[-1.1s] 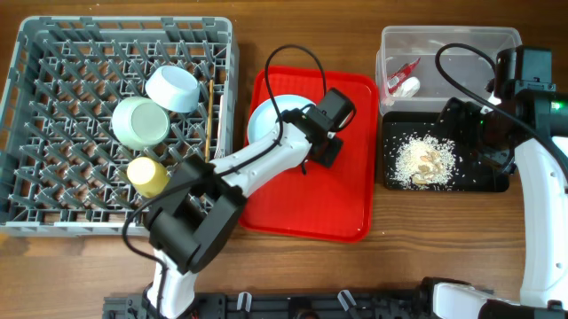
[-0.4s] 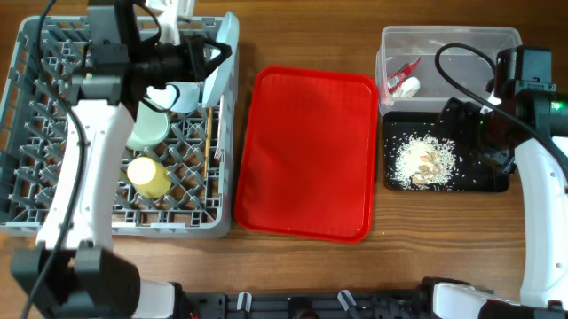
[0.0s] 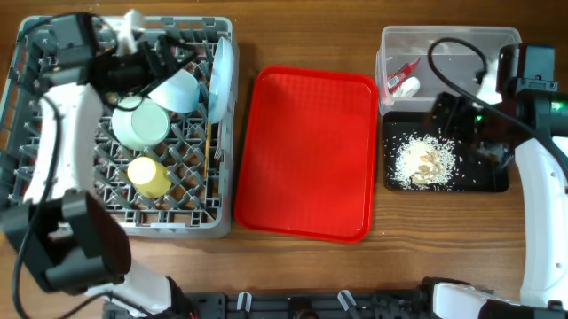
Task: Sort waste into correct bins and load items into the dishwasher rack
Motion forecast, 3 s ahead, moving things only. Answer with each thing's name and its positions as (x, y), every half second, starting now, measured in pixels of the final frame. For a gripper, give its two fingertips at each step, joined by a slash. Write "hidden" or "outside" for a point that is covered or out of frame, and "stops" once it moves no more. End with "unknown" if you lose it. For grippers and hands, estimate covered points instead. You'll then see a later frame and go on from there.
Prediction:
robot's left gripper: (177, 70)/(199, 53) (135, 163)/(177, 141) (132, 197)/(179, 185) (133, 198)/(180, 187) (133, 198)/(180, 187) (133, 198)/(180, 187) (156, 161)/(202, 166)
robot's right gripper: (425, 122)/(471, 141) (382, 118)/(429, 125) (404, 156)/(453, 159) (421, 154)/(475, 154) (401, 162)/(447, 161) stops

